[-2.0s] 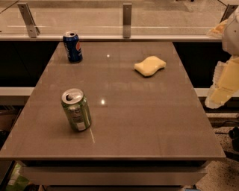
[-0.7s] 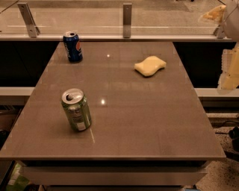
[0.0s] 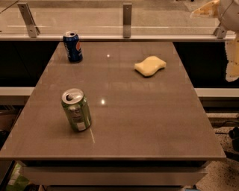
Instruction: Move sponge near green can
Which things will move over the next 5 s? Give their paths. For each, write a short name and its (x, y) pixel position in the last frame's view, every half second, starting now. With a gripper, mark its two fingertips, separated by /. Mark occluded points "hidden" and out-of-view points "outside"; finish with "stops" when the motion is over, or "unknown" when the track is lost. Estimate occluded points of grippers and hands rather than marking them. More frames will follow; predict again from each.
robot gripper: (190, 16)/(230, 80) (189, 15)/(229, 78) (186, 12)/(227, 72) (175, 16)/(215, 68) (166, 22)/(203, 68) (158, 29)/(194, 70) (150, 34)/(186, 69) (143, 35)/(178, 68) (138, 37)/(172, 68) (137, 42)/(171, 71) (137, 46)/(170, 75)

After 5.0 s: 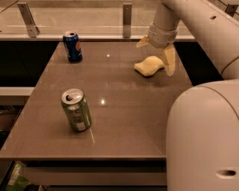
robot gripper: (137, 46)/(170, 75) (135, 50)/(168, 77) (133, 53)/(166, 79) (135, 60)/(159, 78) (140, 63)/(155, 76) (139, 63)/(154, 75) (139, 62)/(153, 74) (139, 62)/(152, 74) (139, 61)/(152, 74) (139, 61)/(152, 74) (142, 61)/(155, 75)

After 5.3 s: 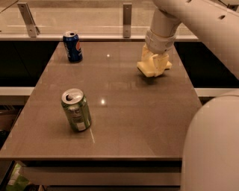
yellow sponge: (154, 66) (155, 70) (153, 74) (147, 81) (141, 88) (134, 95) (128, 101) (125, 103) (123, 106) (121, 108) (120, 109)
robot gripper: (143, 62)/(156, 76) (143, 66)/(157, 81) (141, 70)/(156, 86) (135, 76)/(150, 93) (128, 82)/(144, 100) (122, 89)/(136, 108) (116, 94)/(130, 115) (113, 97)/(127, 117) (111, 99)/(124, 120) (108, 97)/(124, 123) (103, 87)/(130, 129)

